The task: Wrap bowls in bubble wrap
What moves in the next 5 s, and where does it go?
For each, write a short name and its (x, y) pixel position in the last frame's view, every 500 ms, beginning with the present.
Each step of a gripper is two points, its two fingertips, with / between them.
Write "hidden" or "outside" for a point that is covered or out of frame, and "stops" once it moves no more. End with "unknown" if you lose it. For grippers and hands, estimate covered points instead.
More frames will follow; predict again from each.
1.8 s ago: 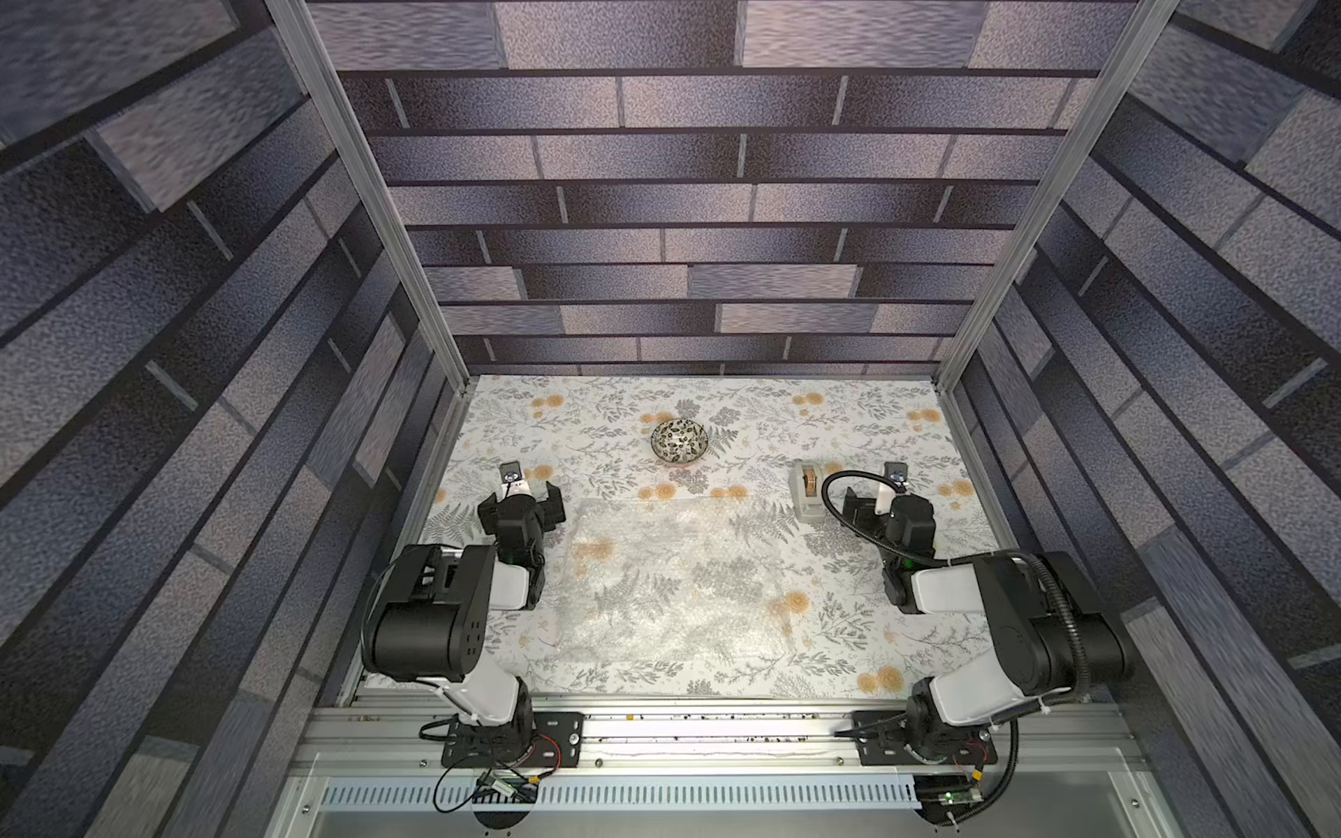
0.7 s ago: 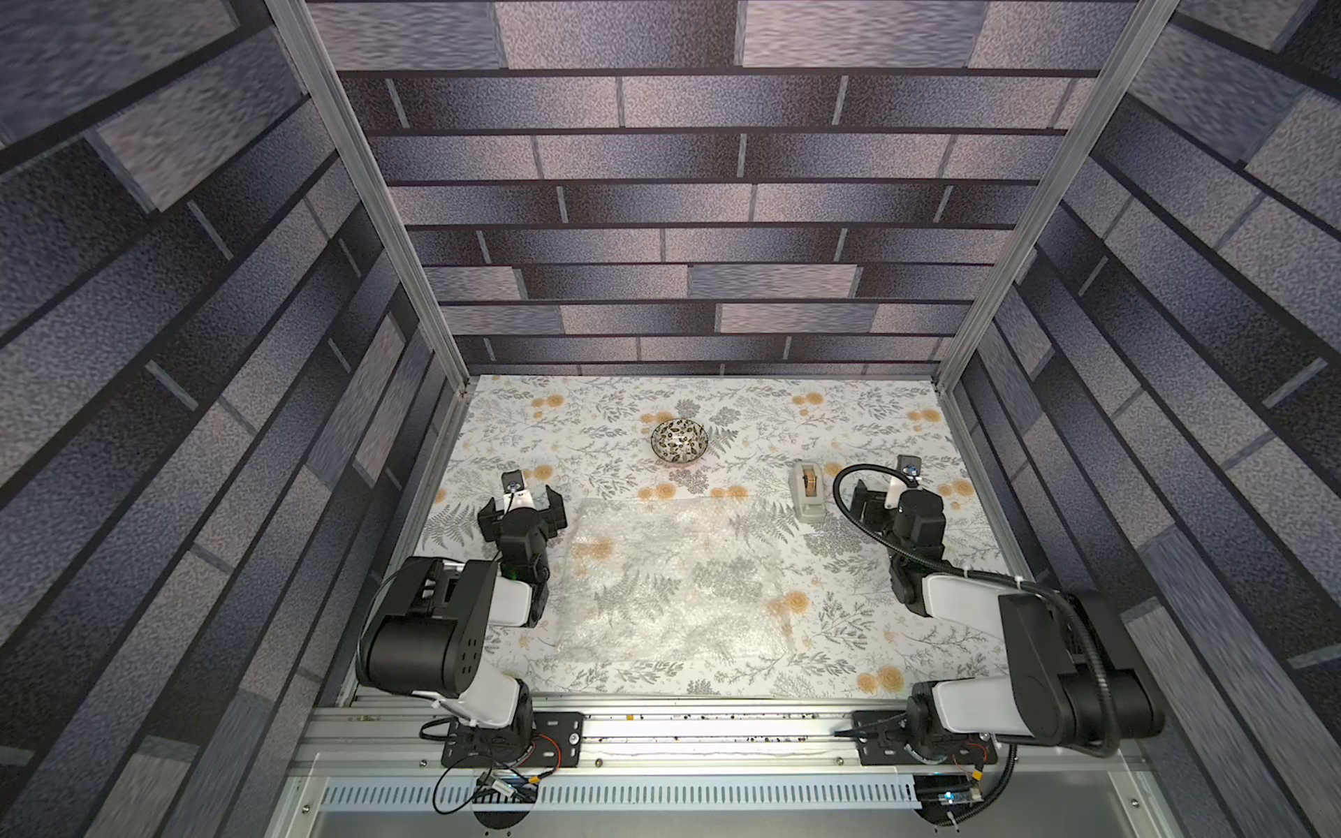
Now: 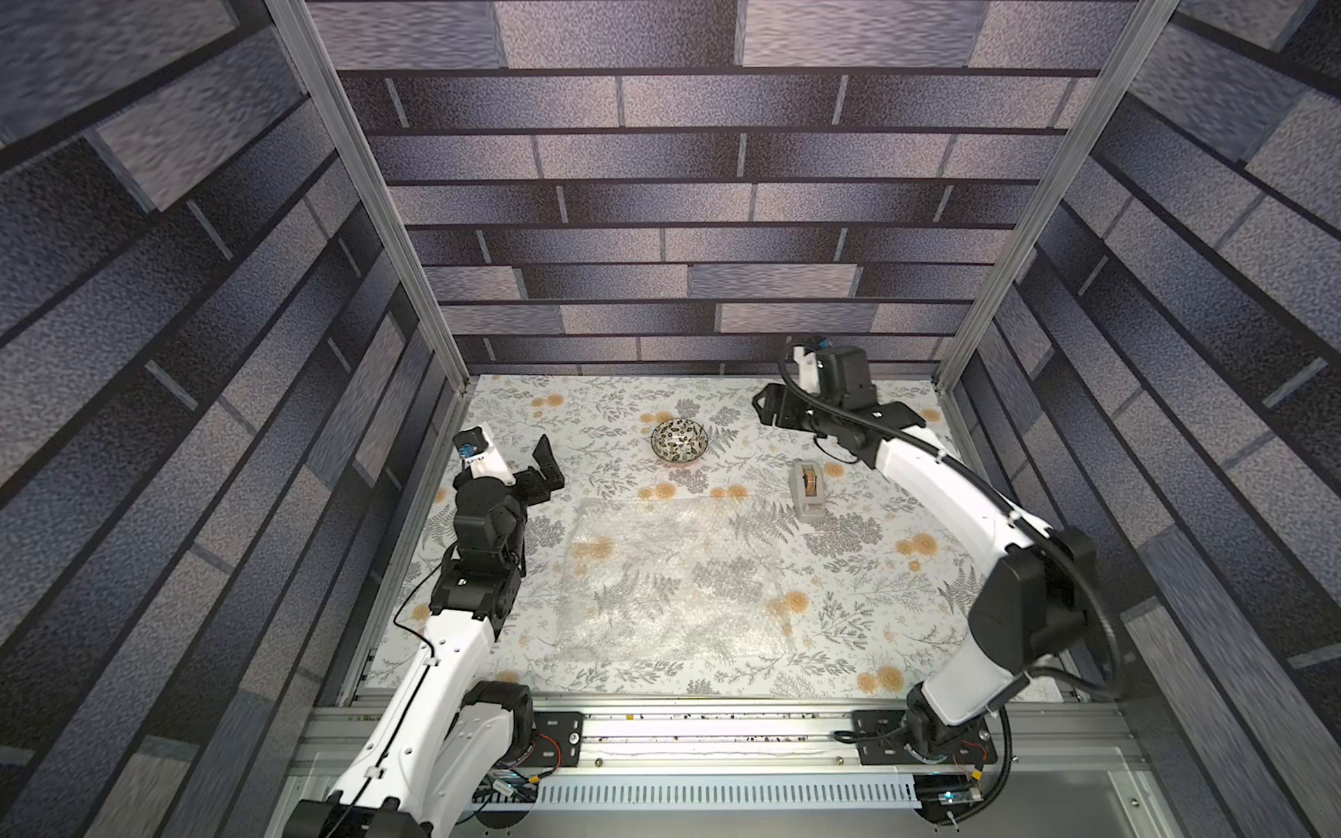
patterned bowl: (679, 442) (679, 442) (679, 443) (680, 445) (683, 458) (681, 507) (678, 555) (675, 563) stops
robot's left gripper: (488, 456)/(543, 439) (501, 482)/(549, 463) (501, 484)/(549, 464) (506, 496)/(554, 475) (506, 490)/(555, 466) (513, 489)/(561, 469) (523, 489)/(570, 467) (538, 492)/(583, 471) (539, 490)/(577, 467) (546, 492)/(586, 471) (549, 501)/(592, 482)
robot's right gripper: (757, 401)/(794, 406) (704, 442)/(731, 444) (704, 443)/(721, 445) (704, 443)/(705, 443) (710, 457)/(711, 457) (708, 521)/(709, 521) (701, 546)/(703, 546) (696, 555)/(697, 554) (693, 560)/(701, 556) (695, 541)/(734, 525) (774, 618)/(804, 622)

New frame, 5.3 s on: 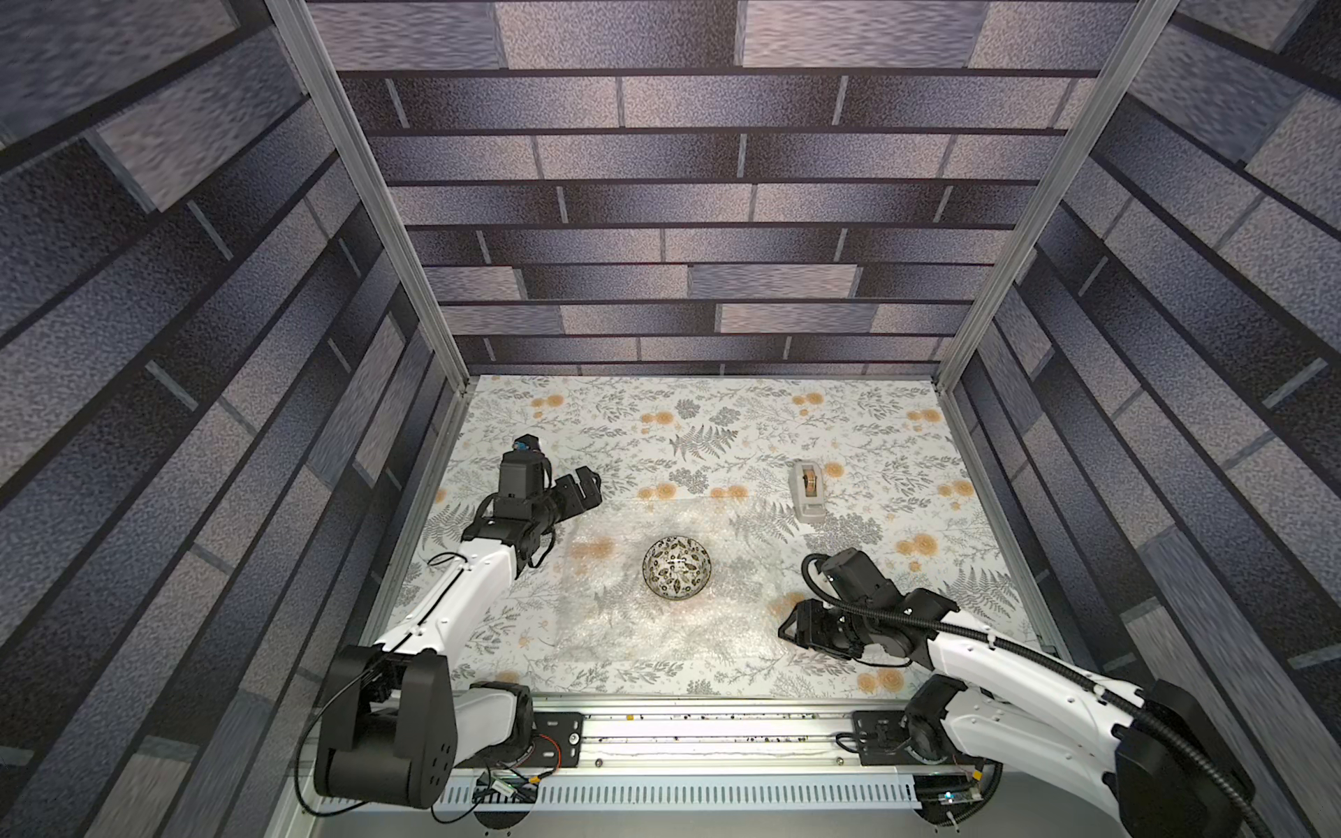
robot's left gripper: (555, 497)/(598, 479) (555, 495)/(598, 477) (557, 491)/(601, 474) (556, 488)/(600, 470) (556, 487)/(600, 470) (559, 488)/(604, 471) (564, 488)/(609, 473) (565, 490)/(611, 477) (568, 500)/(616, 489) (589, 517)/(638, 513) (593, 538)/(643, 537)
robot's right gripper: (780, 632)/(803, 640) (774, 637)/(790, 646) (771, 635)/(784, 642) (760, 620)/(774, 629) (761, 610)/(772, 617) (768, 623)/(771, 625) (757, 594)/(760, 595) (695, 557)/(697, 557) (657, 543)/(659, 544) (646, 549)/(662, 551) (641, 544)/(659, 548)

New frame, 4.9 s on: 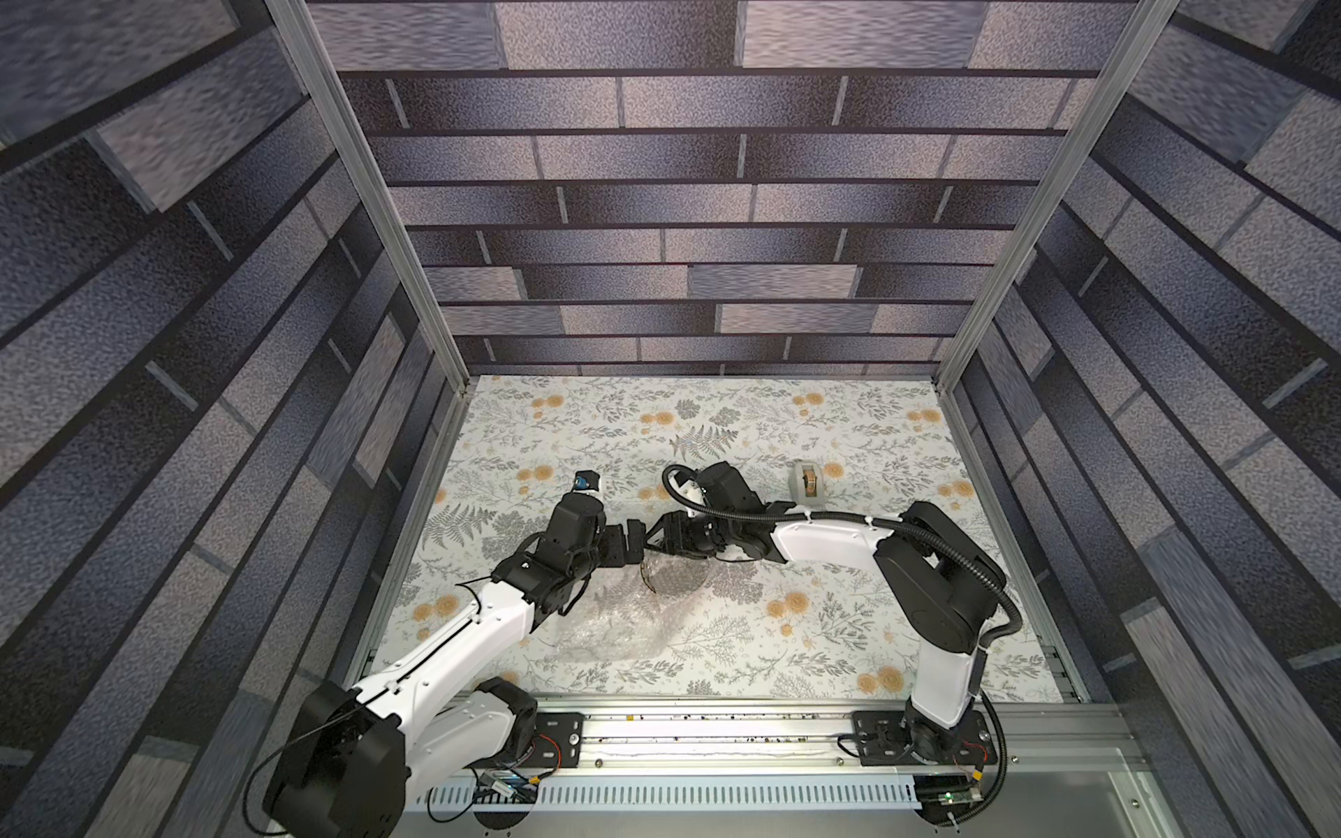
robot's left gripper: (594, 530)/(644, 529) (600, 551)/(649, 553) (603, 568)/(650, 572) (609, 573)/(657, 577) (610, 561)/(658, 563) stops
robot's right gripper: (641, 544)/(659, 548) (645, 553)/(664, 557) (642, 549)/(661, 554) (640, 545)/(658, 552) (638, 544)/(656, 551) (654, 520)/(672, 527) (740, 511)/(765, 521) (738, 507)/(765, 520) (735, 494)/(748, 499) (739, 493)/(744, 495) (720, 498)/(724, 499)

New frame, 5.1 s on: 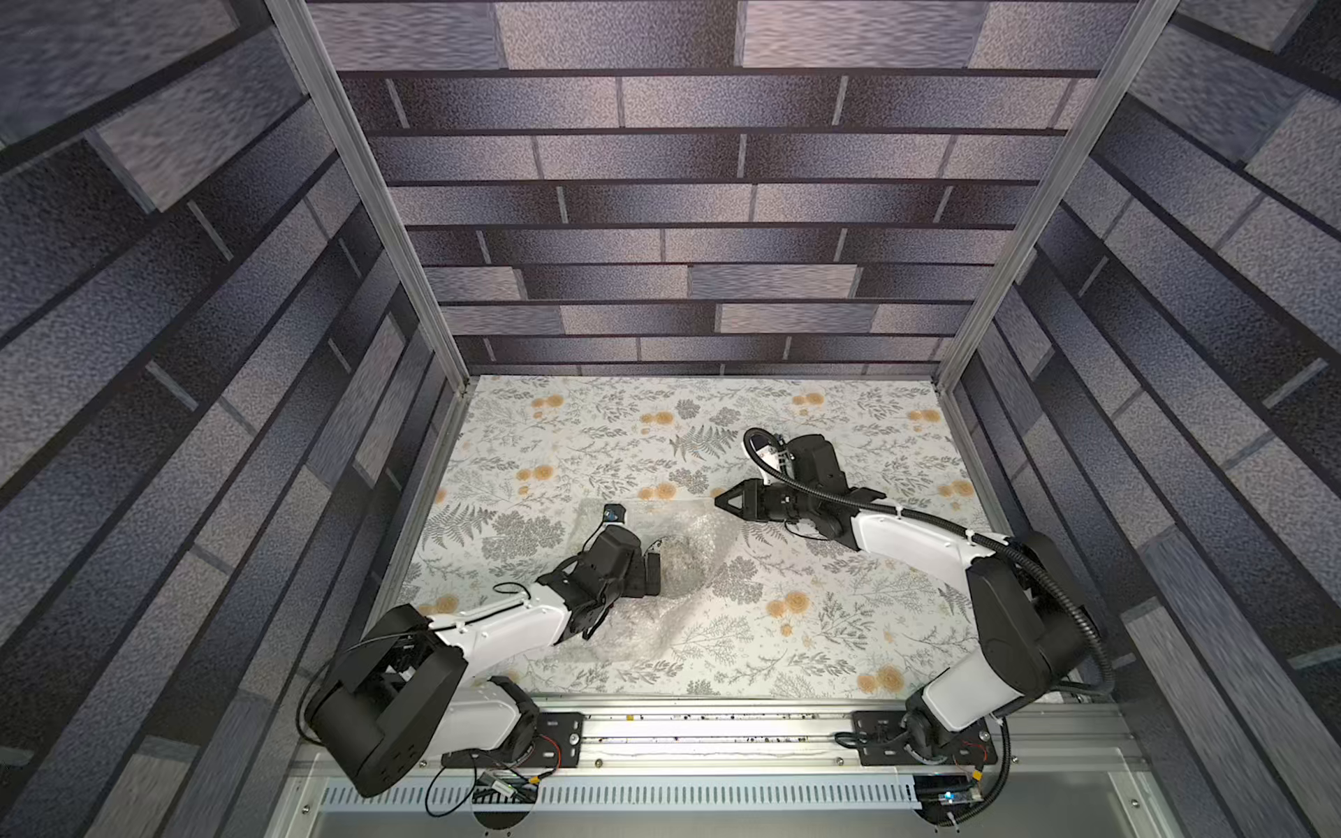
robot's right gripper: (717, 500)/(721, 501) (748, 487)/(772, 493) (739, 505)/(752, 509) (740, 501)/(741, 501) (725, 495)/(727, 495) (698, 521)/(699, 521) (670, 550)/(671, 550) (673, 573)/(674, 573) (669, 581)/(671, 581) (660, 583)/(663, 584) (657, 587)/(665, 587)

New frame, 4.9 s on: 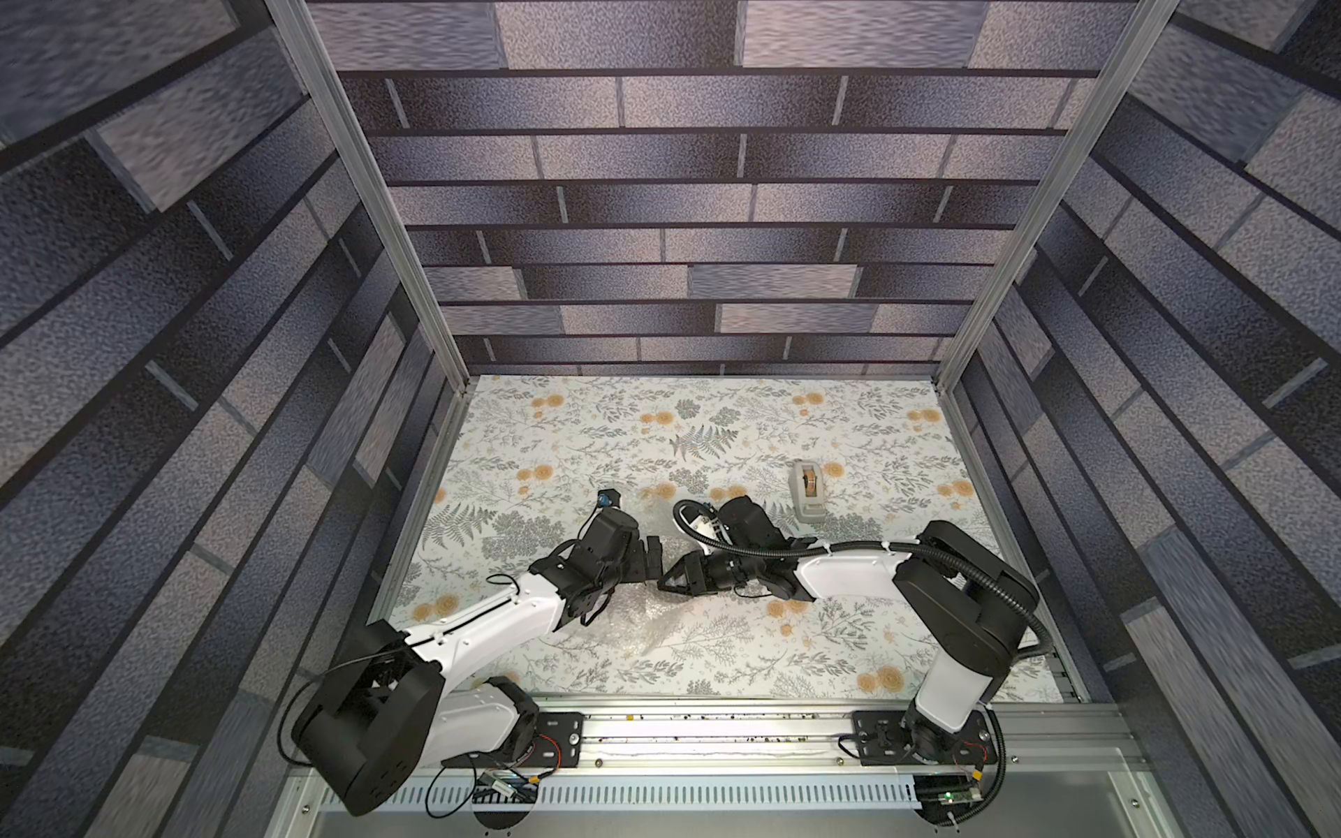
robot's left gripper: (611, 552)/(660, 549) (617, 552)/(665, 548) (625, 550)/(672, 546) (627, 555)/(674, 552) (624, 557)/(672, 555) (620, 557)/(668, 555) (591, 522)/(640, 515) (587, 483)/(622, 478) (616, 467)/(632, 465) (615, 481)/(631, 478) (630, 488)/(631, 487)
robot's right gripper: (658, 587)/(664, 587) (657, 591)/(667, 590) (656, 595)/(669, 592) (665, 583)/(680, 577) (711, 550)/(739, 550) (688, 574)/(715, 574) stops

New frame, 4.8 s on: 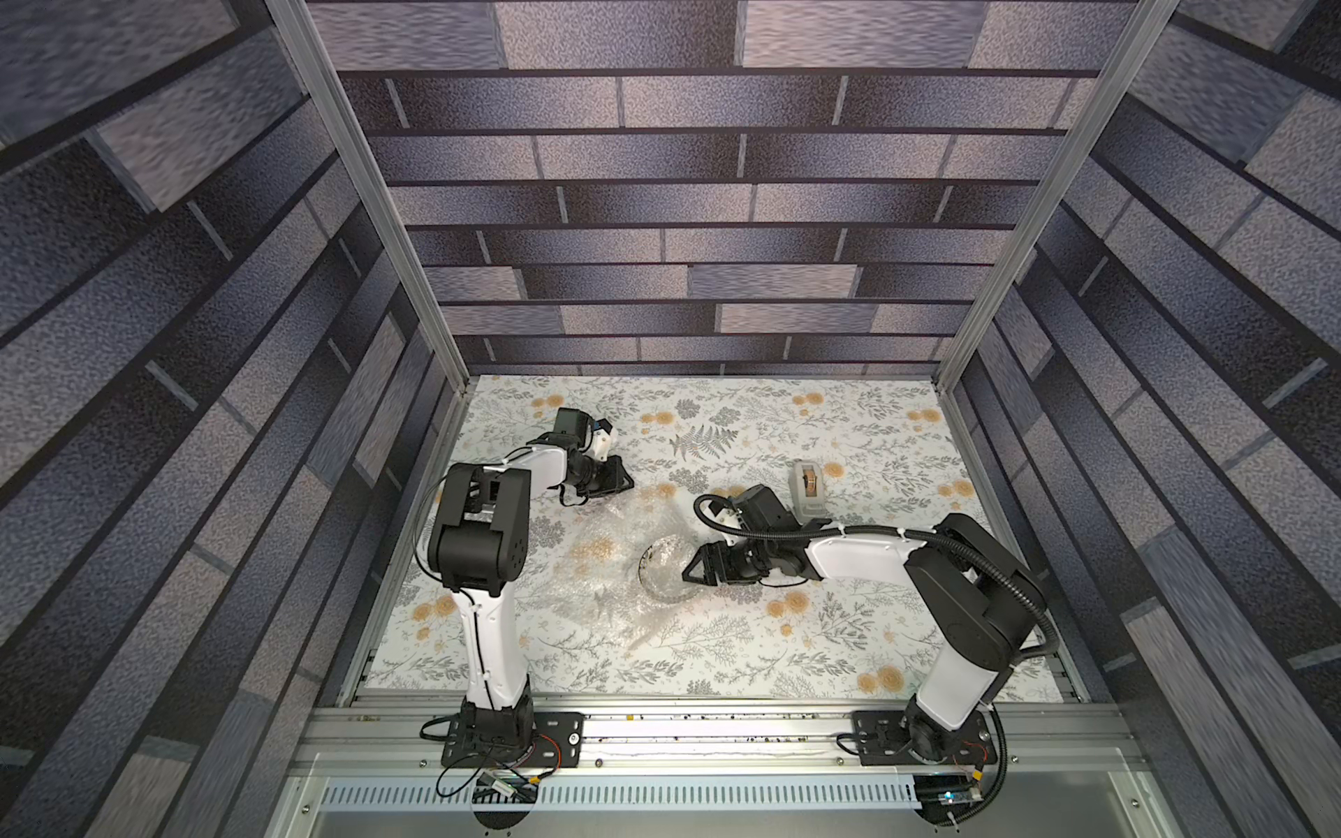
robot's left gripper: (625, 485)/(632, 484) (630, 498)/(630, 498) (637, 489)/(638, 489) (672, 513)/(673, 513) (675, 565)/(676, 565) (675, 575)/(676, 575) (677, 578)/(678, 579) (679, 581)/(680, 582) (663, 571)/(682, 577) (559, 572)/(588, 559) (544, 630)/(579, 601)

